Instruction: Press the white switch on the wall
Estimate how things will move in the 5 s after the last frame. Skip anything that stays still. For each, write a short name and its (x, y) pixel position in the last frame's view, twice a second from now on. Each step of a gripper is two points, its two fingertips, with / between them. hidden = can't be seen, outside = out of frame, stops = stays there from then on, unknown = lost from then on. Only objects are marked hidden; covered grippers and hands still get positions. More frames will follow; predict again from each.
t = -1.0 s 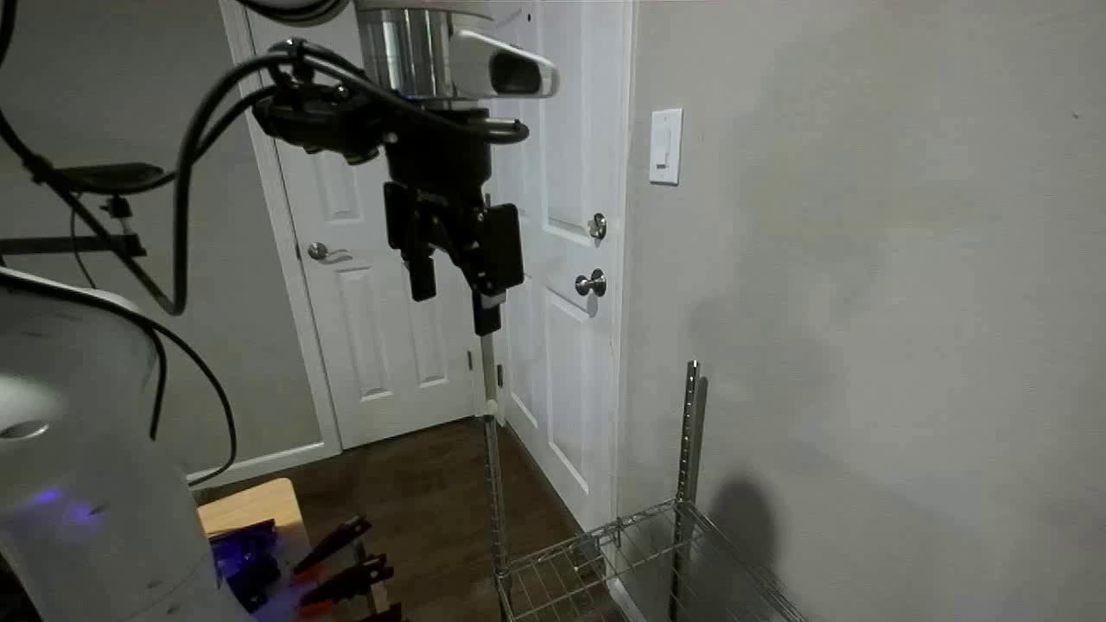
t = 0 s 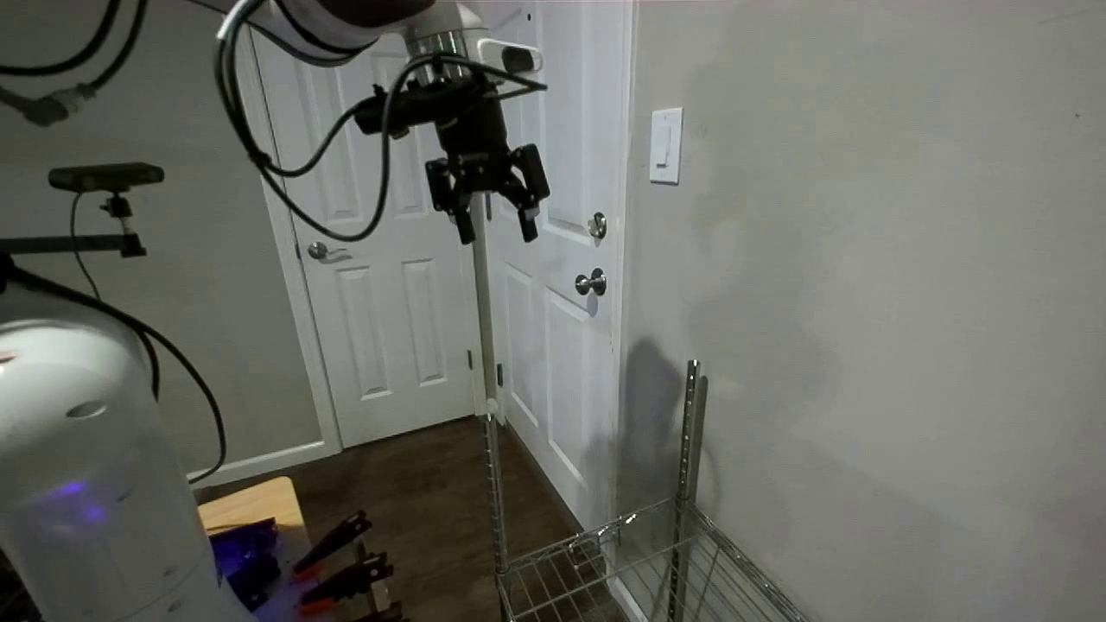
gripper: (530, 243)/(473, 245) (571, 210)/(521, 222) (576, 210)/(526, 221) (582, 205)/(533, 216) (598, 195)/(569, 202) (606, 190)/(600, 191) (626, 181)/(626, 181) (647, 172)/(647, 172) (658, 159)/(658, 159) stops

